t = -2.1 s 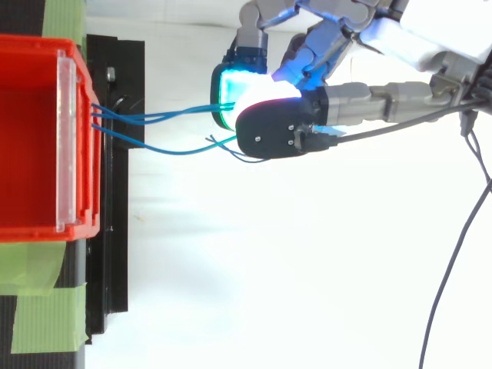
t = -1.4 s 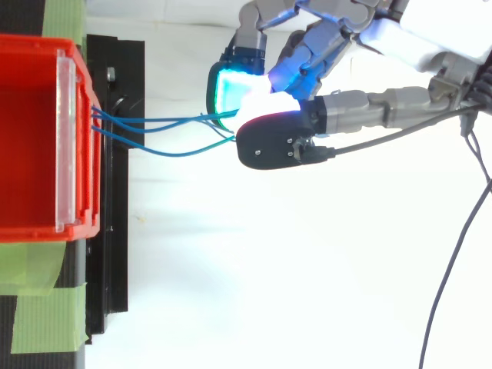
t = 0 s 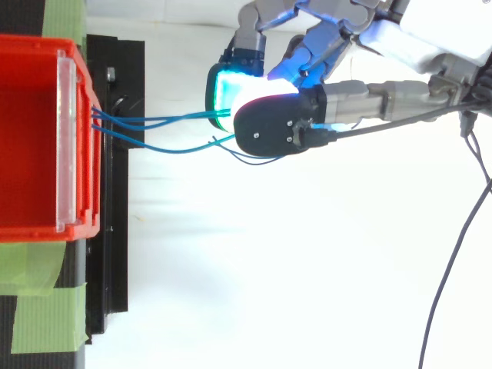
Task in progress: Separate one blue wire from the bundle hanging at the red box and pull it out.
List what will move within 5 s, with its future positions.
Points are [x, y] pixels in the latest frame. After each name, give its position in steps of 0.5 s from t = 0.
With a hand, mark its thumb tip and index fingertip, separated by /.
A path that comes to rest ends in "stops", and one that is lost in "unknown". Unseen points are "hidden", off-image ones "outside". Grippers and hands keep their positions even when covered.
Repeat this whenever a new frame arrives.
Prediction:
five-fingered robot hand: [235, 122]/[227, 125] [235, 130]/[228, 127] [238, 146]/[228, 129] [237, 148]/[228, 130] [239, 148]/[229, 131] [239, 143]/[229, 127] [238, 136]/[228, 123] [239, 135]/[225, 123] [237, 132]/[225, 123] [237, 142]/[225, 124] [240, 149]/[223, 123]

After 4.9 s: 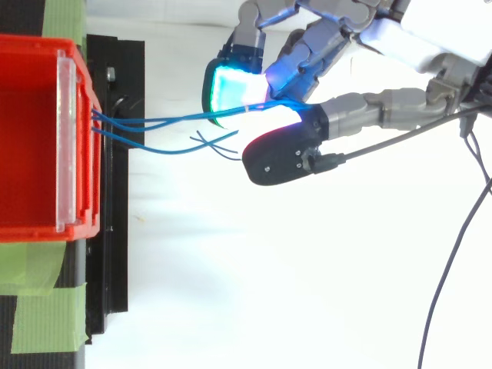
blue wire: [227, 130] [226, 130] [225, 135] [225, 140] [226, 137] [227, 138] [227, 129] [227, 132] [228, 131] [229, 130] [229, 135]
five-fingered robot hand: [241, 152]/[224, 123] [234, 138]/[220, 123] [231, 142]/[214, 122] [234, 147]/[216, 125] [233, 141]/[218, 126] [232, 140]/[218, 127] [233, 146]/[218, 126] [234, 149]/[218, 126] [235, 149]/[218, 127] [237, 149]/[219, 129] [243, 163]/[220, 130]

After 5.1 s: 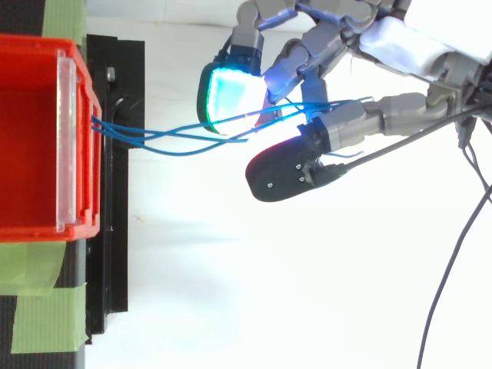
blue wire: [232, 121] [232, 121] [231, 123] [231, 122] [231, 122] [231, 122] [231, 125] [231, 127] [223, 129] [216, 133] [214, 136]
blue wire: [229, 138] [224, 156] [192, 194] [175, 187] [182, 185] [179, 187] [178, 186] [179, 188] [169, 183] [163, 176] [160, 175]
blue wire: [231, 131] [231, 132] [231, 134] [231, 134] [231, 134] [231, 134] [230, 137] [229, 141] [198, 156] [169, 172] [156, 183]
five-fingered robot hand: [244, 168]/[221, 131] [245, 170]/[221, 131] [244, 163]/[221, 131] [244, 164]/[221, 131] [243, 153]/[220, 131] [239, 136]/[220, 131] [237, 138]/[222, 131] [237, 139]/[224, 130] [237, 145]/[224, 133] [247, 161]/[236, 148] [262, 182]/[257, 169]

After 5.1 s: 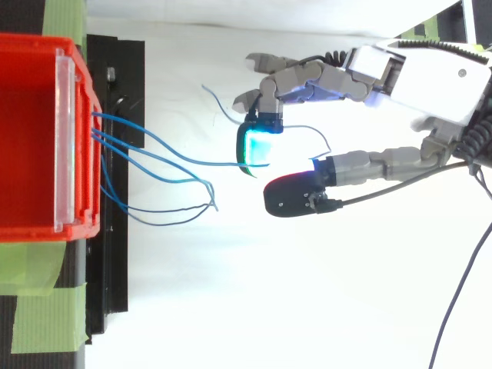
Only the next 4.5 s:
five-fingered robot hand: [264, 185]/[260, 172] [275, 184]/[271, 174] [274, 187]/[270, 174] [265, 191]/[260, 174] stops

